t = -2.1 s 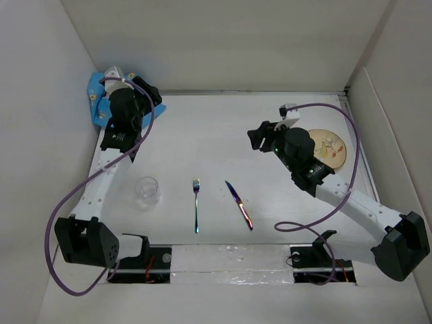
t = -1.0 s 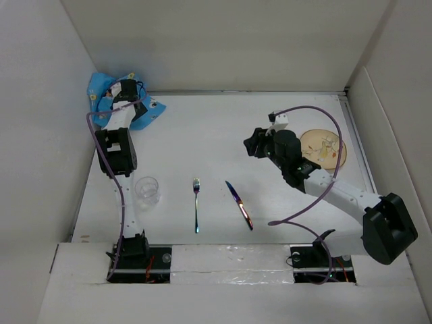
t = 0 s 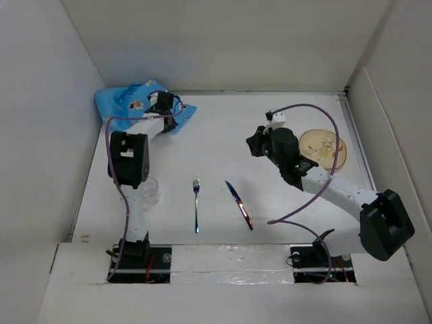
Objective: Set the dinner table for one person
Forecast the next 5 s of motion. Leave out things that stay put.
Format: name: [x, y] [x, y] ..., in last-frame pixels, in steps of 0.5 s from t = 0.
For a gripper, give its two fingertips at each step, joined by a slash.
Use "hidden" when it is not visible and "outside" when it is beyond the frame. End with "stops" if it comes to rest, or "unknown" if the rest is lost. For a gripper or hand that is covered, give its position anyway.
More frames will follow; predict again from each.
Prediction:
blue patterned placemat: [140, 109] [164, 118] [170, 124] [175, 125] [195, 123] [206, 123] [207, 124] [209, 124] stops
robot's left gripper: [169, 129]/[170, 129] [211, 144]/[213, 144] [213, 146]/[229, 146] [146, 120]/[156, 108] [126, 132]/[138, 121] [140, 143]/[149, 136] [139, 150]/[146, 145] [138, 147]/[145, 142] [143, 143]/[145, 142] [147, 135]/[148, 135] [146, 114]/[147, 113]
robot's right gripper: [247, 139]/[247, 139] [250, 140]/[260, 141] [244, 142]/[255, 144] [233, 142]/[234, 142] [256, 128]/[256, 128] [261, 116]/[261, 116] [257, 116]/[267, 118] [260, 118]/[270, 120] [260, 128]/[270, 130] [266, 129]/[276, 132] [272, 135]/[280, 137]

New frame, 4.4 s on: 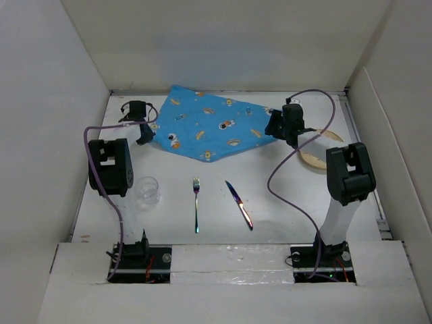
blue patterned placemat: [211, 124] [210, 125] [209, 127] [209, 128] [211, 128] [217, 124] [217, 128] [214, 132] [214, 134] [210, 135] [209, 136]
robot's left gripper: [147, 141]/[148, 140] [143, 108]/[144, 107] [149, 121]/[151, 120] [147, 118]/[149, 117] [146, 116]/[147, 115] [134, 108]/[136, 107] [143, 116]/[145, 115] [145, 121]/[146, 120] [143, 124]/[144, 123] [135, 147]/[147, 136] [134, 133]/[149, 122]
robot's right gripper: [266, 129]/[276, 132] [271, 134]/[279, 136] [266, 129]/[275, 132] [268, 133]/[271, 134] [271, 129]/[271, 129] [283, 85]/[283, 85] [266, 112]/[276, 114] [265, 147]/[274, 148] [268, 160]/[272, 160] [273, 133]/[283, 135] [269, 129]/[275, 131]

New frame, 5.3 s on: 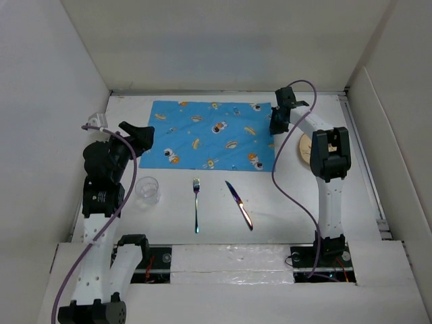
blue patterned placemat: [209, 136] [213, 134] [218, 133] [218, 133] [218, 133] [218, 133] [219, 140] [220, 145] stops
robot's left gripper: [137, 135]/[152, 127] [147, 139]/[161, 133] [148, 142]/[162, 136] [149, 147]/[158, 142] [164, 134]/[166, 133] [186, 159]/[188, 159] [186, 171]/[188, 170] [182, 175]/[184, 174] [179, 146]/[185, 144] [161, 148]/[176, 149] [161, 156]/[176, 158]
robot's right gripper: [271, 134]/[272, 134] [274, 126]/[274, 126] [279, 126]/[279, 126] [279, 125]/[287, 127] [242, 149]/[242, 149] [243, 155]/[243, 155] [245, 165]/[245, 165] [245, 174]/[245, 174] [271, 141]/[282, 144] [332, 156]/[341, 168] [328, 159]/[332, 168]

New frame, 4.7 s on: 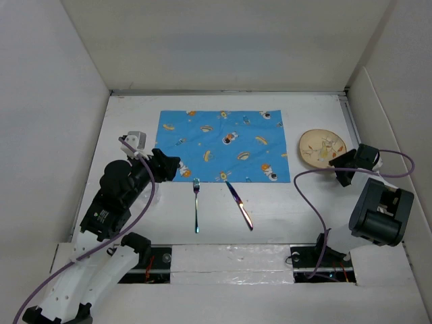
beige decorated plate: [323, 149] [320, 137] [318, 126] [276, 114] [217, 132] [217, 144] [215, 150] stops
clear cup: [148, 190] [148, 190] [148, 190] [148, 190] [148, 190] [148, 190] [148, 190] [148, 190] [148, 190] [153, 181] [213, 122]
robot's left gripper: [163, 156]/[179, 157] [158, 156]/[173, 157] [152, 155]/[168, 155] [152, 154]/[170, 154] [148, 154]/[167, 153] [147, 154]/[166, 152] [148, 154]/[167, 153] [137, 155]/[139, 154] [96, 171]/[107, 164] [97, 170]/[109, 163] [143, 150]/[160, 146]
robot's right gripper: [330, 163]/[336, 176] [327, 159]/[330, 165] [329, 154]/[329, 154] [269, 115]/[269, 115] [238, 134]/[238, 134] [236, 145]/[236, 145] [233, 145]/[238, 148] [225, 134]/[225, 134] [147, 174]/[153, 169] [158, 178]/[158, 178] [252, 91]/[252, 91]

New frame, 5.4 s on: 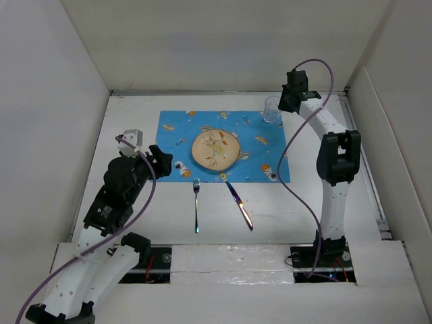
clear cup: [273, 109] [268, 117] stops
iridescent knife: [240, 205] [240, 205] [240, 205] [240, 205] [240, 205] [239, 205] [239, 207] [242, 208] [245, 177] [255, 151] [253, 150]
robot's left gripper: [155, 156]/[172, 155] [157, 157]/[174, 156] [158, 157]/[173, 156] [161, 156]/[163, 156] [158, 156]/[161, 155] [158, 155]/[161, 155] [157, 155]/[159, 155] [156, 155]/[158, 155] [156, 155]/[159, 155] [158, 156]/[160, 156] [160, 156]/[168, 156]
robot's right gripper: [281, 108]/[281, 108] [277, 115]/[278, 115] [280, 108]/[282, 108] [242, 174]/[243, 173] [239, 215]/[250, 210] [238, 209]/[246, 205] [239, 209]/[240, 209] [244, 214]/[245, 213] [247, 175]/[248, 175] [255, 151]/[257, 151] [249, 149]/[257, 152]

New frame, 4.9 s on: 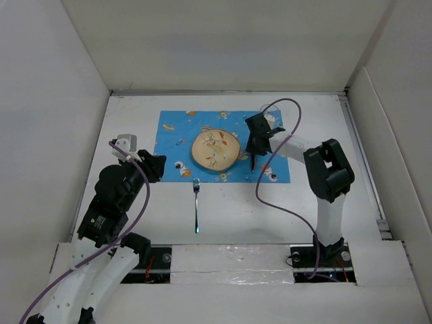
iridescent fork: [196, 205] [196, 205] [196, 205] [194, 204] [194, 185] [181, 152] [178, 147] [179, 148] stops
robot's left gripper: [159, 156]/[165, 156] [187, 164]/[197, 164] [190, 204]/[204, 202] [191, 207]/[197, 206] [193, 200]/[195, 200] [174, 137]/[176, 136] [176, 151]/[178, 151] [176, 147]/[178, 147] [179, 148]/[181, 148] [176, 151]/[183, 152] [166, 124]/[187, 121]
robot's right gripper: [251, 150]/[256, 152] [260, 133]/[264, 134] [273, 152]/[274, 152] [267, 154]/[268, 154] [266, 155]/[266, 155] stops

